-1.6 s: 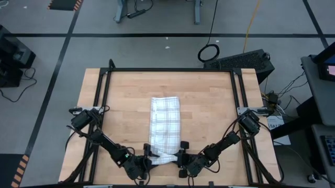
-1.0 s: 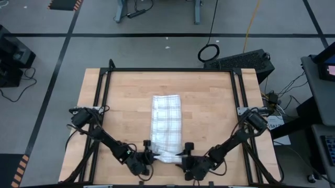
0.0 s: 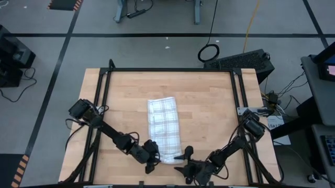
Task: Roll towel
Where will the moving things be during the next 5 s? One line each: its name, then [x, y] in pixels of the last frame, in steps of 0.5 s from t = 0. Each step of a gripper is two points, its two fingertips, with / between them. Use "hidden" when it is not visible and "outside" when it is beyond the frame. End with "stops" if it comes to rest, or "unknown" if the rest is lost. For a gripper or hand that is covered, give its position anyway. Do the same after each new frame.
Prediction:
robot's left gripper: [161, 160]/[161, 161] [159, 162]/[159, 163] [154, 160]/[154, 167] [147, 152]/[148, 161] [156, 153]/[157, 164] [157, 156]/[157, 157] [156, 157]/[156, 157] [156, 160]/[156, 161] [156, 157]/[156, 158] [157, 156]/[157, 157] [150, 155]/[151, 162]
robot's right gripper: [174, 167]/[174, 158] [171, 162]/[171, 158] [171, 163]/[171, 161] [170, 161]/[170, 159] [170, 160]/[170, 159] [169, 160]/[170, 157] [174, 164]/[173, 156] [171, 169]/[169, 161] [171, 162]/[170, 153] [170, 158]/[169, 154] [169, 158]/[169, 156]

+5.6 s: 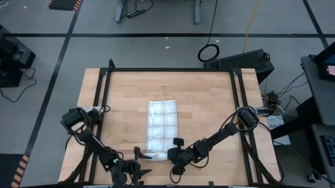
white plaid towel: [162, 131] [163, 132] [165, 133] [165, 133] [167, 134] [167, 133] [171, 134] [172, 135] stops
robot's left gripper: [153, 158]/[152, 170] [155, 152]/[154, 164] [155, 155]/[155, 162] [155, 158]/[155, 160] [157, 160]/[157, 163] [158, 159]/[158, 162] [158, 158]/[158, 160] [158, 158]/[158, 162] [157, 154]/[157, 166] [162, 161]/[160, 174] [166, 154]/[164, 166]
robot's right gripper: [169, 159]/[170, 157] [170, 160]/[170, 159] [176, 163]/[176, 156] [176, 171]/[175, 161] [174, 168]/[174, 158] [177, 163]/[177, 154] [178, 163]/[178, 159] [180, 163]/[180, 161] stops

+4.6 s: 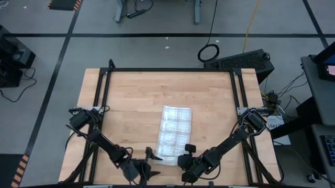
white plaid towel: [174, 136] [174, 136] [174, 135] [172, 137] [171, 136] [169, 135] stops
robot's left gripper: [163, 160]/[161, 173] [166, 154]/[165, 164] [166, 159]/[166, 161] [165, 159]/[165, 162] [164, 159]/[165, 162] [164, 159]/[165, 163] [154, 151]/[154, 161] [156, 160]/[155, 170] [158, 156]/[157, 168] [157, 152]/[156, 162] [157, 158]/[157, 159]
robot's right gripper: [180, 164]/[180, 162] [180, 164]/[180, 161] [182, 164]/[182, 159] [182, 173]/[182, 164] [179, 166]/[179, 158] [179, 161]/[178, 156] [178, 160]/[178, 157] [176, 160]/[176, 157] [174, 160]/[174, 158] stops

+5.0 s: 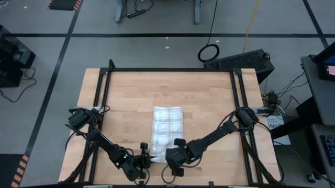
white plaid towel: [167, 135] [165, 134] [163, 134] [160, 133] [162, 136] [163, 136] [164, 136] [165, 135] [165, 134] [164, 133] [162, 133]
robot's left gripper: [157, 158]/[157, 159] [156, 159]/[156, 161] [156, 159]/[156, 161] [154, 158]/[154, 161] [146, 154]/[147, 166] [154, 160]/[154, 170] [156, 155]/[156, 165] [156, 153]/[156, 158] [157, 155]/[157, 157] [158, 155]/[158, 157] [158, 157]/[158, 159]
robot's right gripper: [173, 159]/[173, 156] [178, 162]/[178, 154] [176, 160]/[175, 152] [174, 156]/[174, 153] [175, 160]/[175, 158] [173, 159]/[173, 158] [173, 160]/[174, 159] [174, 161]/[174, 159] [178, 166]/[178, 157] [175, 161]/[175, 152] [174, 157]/[172, 149]

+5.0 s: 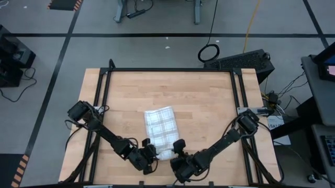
white plaid towel: [162, 133] [162, 135] [163, 137] [164, 137] [165, 137] [166, 136] [166, 136] [167, 136] [166, 139] [167, 141] [168, 142]
robot's left gripper: [158, 157]/[158, 159] [157, 157]/[157, 160] [153, 157]/[152, 166] [149, 160]/[149, 170] [151, 158]/[151, 167] [152, 153]/[152, 159] [153, 151]/[152, 161] [155, 151]/[154, 155] [153, 158]/[153, 161] stops
robot's right gripper: [174, 157]/[172, 149] [174, 159]/[173, 157] [172, 161]/[172, 159] [171, 160]/[171, 158] [170, 160]/[170, 158] [170, 160]/[170, 158] [170, 160]/[170, 158] [170, 160]/[170, 158] [176, 162]/[176, 154] [179, 170]/[179, 159] [174, 168]/[174, 157]

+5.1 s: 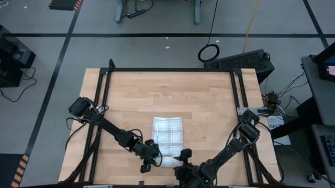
robot's left gripper: [155, 160]/[155, 163] [156, 159]/[155, 165] [155, 162]/[152, 171] [155, 161]/[152, 170] [156, 155]/[154, 166] [157, 155]/[156, 161] [155, 160]/[155, 163] [154, 164]/[154, 167] [157, 160]/[157, 164] [152, 156]/[150, 164] [153, 161]/[150, 171]
robot's right gripper: [174, 168]/[174, 158] [175, 165]/[175, 163] [174, 164]/[174, 161] [174, 164]/[174, 161] [173, 164]/[174, 161] [173, 164]/[174, 161] [180, 170]/[181, 162] [174, 175]/[175, 164] [172, 168]/[173, 160] [172, 163]/[173, 161] [171, 164]/[171, 161]

